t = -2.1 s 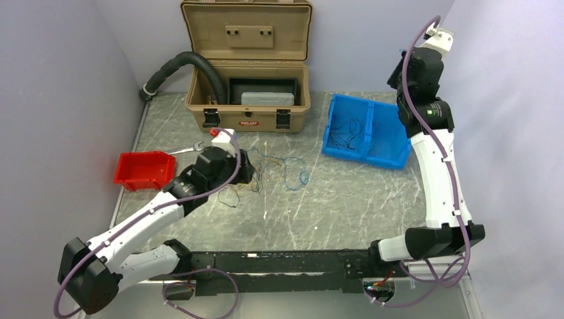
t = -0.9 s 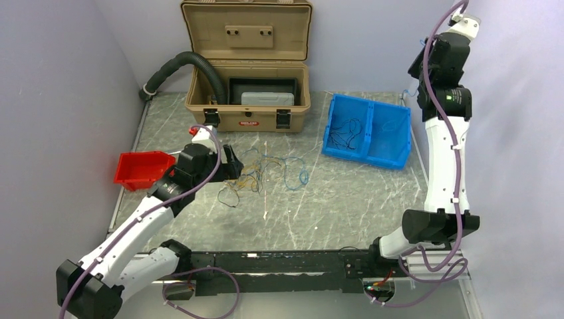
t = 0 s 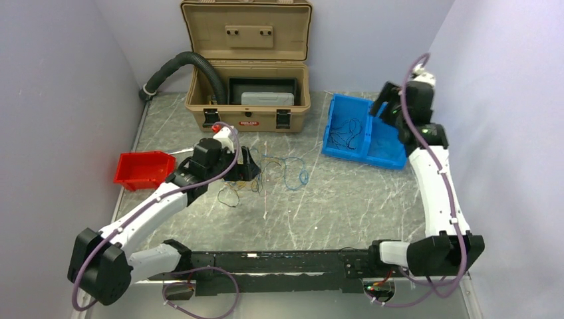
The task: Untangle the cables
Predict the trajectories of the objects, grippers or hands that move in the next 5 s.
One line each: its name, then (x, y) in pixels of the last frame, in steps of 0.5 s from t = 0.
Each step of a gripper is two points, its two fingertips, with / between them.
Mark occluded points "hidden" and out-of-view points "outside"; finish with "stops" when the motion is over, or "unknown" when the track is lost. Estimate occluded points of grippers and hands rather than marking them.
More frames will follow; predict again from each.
thin blue cable: (284, 171) (284, 171) (284, 171) (284, 171) (287, 160) (296, 141) (304, 124) (309, 114) (339, 101) (391, 111) (428, 123)
thin yellow cable: (249, 176) (249, 176) (249, 176) (249, 176) (253, 176) (264, 180) (274, 183) (274, 183) (278, 188) stops
thin black cable: (236, 189) (236, 189) (236, 189) (236, 189) (236, 189) (250, 192) (263, 194) (263, 194) (269, 196) stops
robot's left gripper: (240, 169)/(260, 170) (251, 173)/(270, 177) (245, 167)/(265, 171) (240, 166)/(261, 171) (243, 166)/(263, 173) (249, 156)/(268, 165) (263, 138)/(279, 152) (289, 139)/(302, 152) (295, 173)/(299, 177) (274, 183)/(277, 185) (267, 173)/(271, 175)
robot's right gripper: (370, 106)/(391, 115) (297, 175)/(318, 173) (298, 182)/(315, 179) (306, 178)/(306, 178) (308, 141)/(308, 141) (315, 94)/(316, 94) (318, 82)/(318, 82) (321, 79)/(322, 79) (358, 60)/(358, 60) (488, 60)/(488, 60) (424, 65)/(424, 65)

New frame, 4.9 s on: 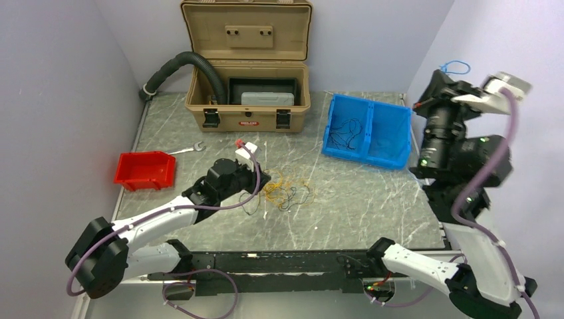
thin blue cable: (433, 126) (416, 116) (401, 107) (394, 94) (412, 93) (405, 103) (395, 124) (389, 137) (385, 141) (385, 141) hidden
robot's right gripper: (436, 69)/(437, 69) (429, 45)/(429, 45) (440, 31)/(440, 31) (443, 42)/(443, 42) (445, 42)/(445, 42) (442, 50)/(442, 50) (422, 92)/(422, 92) (402, 132)/(403, 133) (386, 143)/(388, 144) (381, 126)/(397, 140) (331, 143)/(354, 148)

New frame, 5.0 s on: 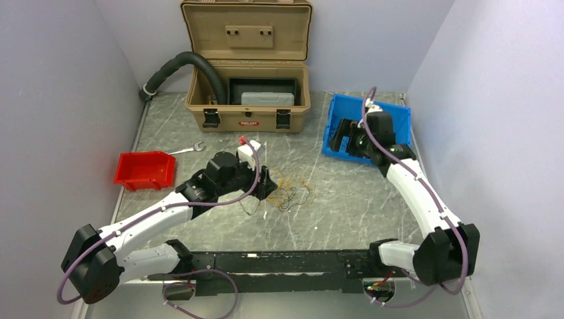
red plastic bin: (144, 170) (144, 170) (144, 170) (144, 170) (144, 176) (159, 172) (182, 172) (193, 174) stops
robot's left gripper: (260, 175)/(277, 186) (239, 181)/(262, 187) (171, 171)/(193, 156) (145, 158)/(157, 136) (160, 172)/(163, 165) (165, 167)/(167, 165) (201, 166)/(203, 164) (209, 167)/(227, 153) (266, 168)/(285, 174) (274, 179)/(290, 186) (280, 185)/(280, 185)
robot's right gripper: (330, 144)/(353, 149) (299, 180)/(318, 178) (291, 183)/(310, 179) (291, 182)/(309, 177) (294, 182)/(312, 177) (294, 182)/(313, 177) (296, 185)/(315, 180) (298, 190)/(318, 185) (301, 192)/(317, 189) (311, 184)/(327, 185) (311, 185)/(327, 186)

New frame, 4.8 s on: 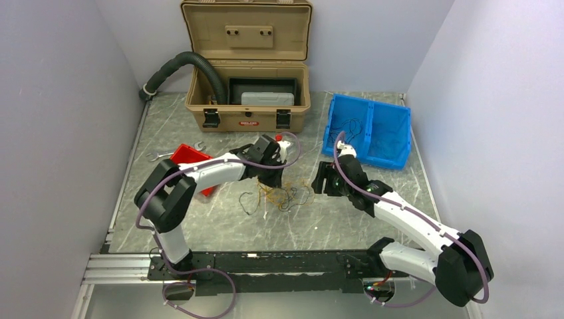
thin yellow cable: (280, 190) (285, 183) (289, 179) (292, 178) (295, 175) (292, 157) (265, 144) (269, 160) (285, 180) (292, 190) (295, 193)
thin black cable: (271, 197) (281, 194) (288, 192) (291, 190) (291, 187) (282, 175) (263, 159) (256, 176) (280, 190) (290, 196) (289, 202)
robot's left gripper: (280, 186)/(280, 186) (286, 165)/(286, 165) (294, 149)/(294, 149) (297, 151)/(297, 151) (301, 148)/(301, 148) (289, 120)/(289, 120) (228, 102)/(228, 102) (266, 125)/(266, 125) (289, 143)/(289, 143) (301, 153)/(301, 153) (307, 156)/(307, 156)
robot's right gripper: (313, 184)/(329, 185) (302, 186)/(320, 183) (300, 180)/(316, 169) (300, 180)/(315, 167) (289, 182)/(302, 169) (298, 192)/(306, 190) (337, 186)/(338, 186) (313, 178)/(329, 173) (309, 169)/(323, 160) (309, 167)/(322, 156) (303, 161)/(315, 149)

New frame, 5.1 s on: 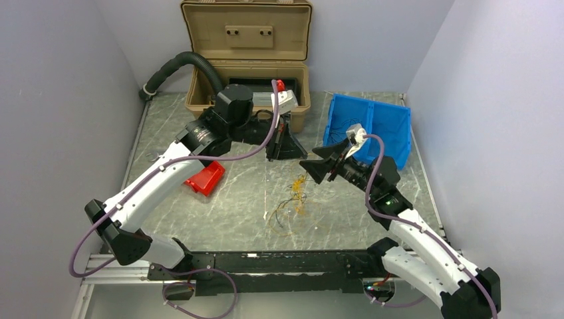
thin yellow cable: (296, 194) (305, 177) (298, 155) (276, 153) (269, 164) (272, 172) (273, 176) (273, 177) (272, 177) (284, 169) (296, 171)
thin black cable: (289, 204) (302, 202) (311, 178) (288, 173) (270, 177) (265, 179) (265, 181) (267, 185) (265, 186) (280, 187) (294, 185)
robot's left gripper: (307, 156)/(307, 156) (310, 143)/(310, 143) (250, 88)/(250, 88) (251, 105)/(251, 105) (261, 117)/(261, 117) (268, 129)/(268, 129) (267, 132)/(267, 132) (268, 134)/(268, 134) (268, 134)/(268, 134) (255, 125)/(255, 125) (248, 153)/(248, 153)
robot's right gripper: (300, 161)/(312, 149) (296, 173)/(307, 168) (329, 180)/(339, 183) (353, 176)/(356, 177) (343, 165)/(350, 166) (305, 168)/(316, 162) (295, 178)/(306, 166) (279, 179)/(285, 166) (266, 180)/(270, 171) (291, 165)/(291, 165) (312, 159)/(312, 159)

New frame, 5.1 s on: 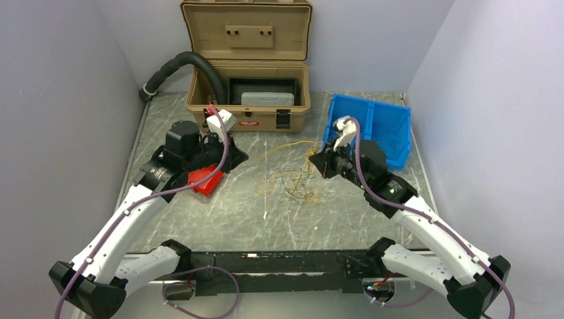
thin yellow cable: (298, 172) (304, 183) (299, 192) (299, 192) (301, 191) (301, 192) (301, 194) (302, 192) (300, 187) stops
thin black cable: (296, 185) (303, 189) (298, 196) (298, 196) (300, 195) (301, 194) (302, 193) (303, 190) (301, 178) (299, 174) (296, 174)
robot's left gripper: (247, 155)/(248, 156) (248, 157)/(260, 168) (280, 163)/(289, 177) (298, 167)/(298, 168) (292, 163)/(292, 163) (293, 163)/(293, 163) (295, 159)/(302, 169) (308, 160)/(308, 160) (303, 154)/(303, 154) (298, 158)/(298, 158) (297, 158)/(297, 158)
robot's right gripper: (311, 156)/(311, 156) (304, 161)/(304, 161) (301, 163)/(301, 162) (301, 164)/(301, 164) (308, 164)/(309, 164) (312, 163)/(312, 163) (313, 163)/(313, 163) (313, 162)/(313, 162) (309, 174)/(326, 167) (309, 173)/(326, 165) (306, 173)/(319, 162)

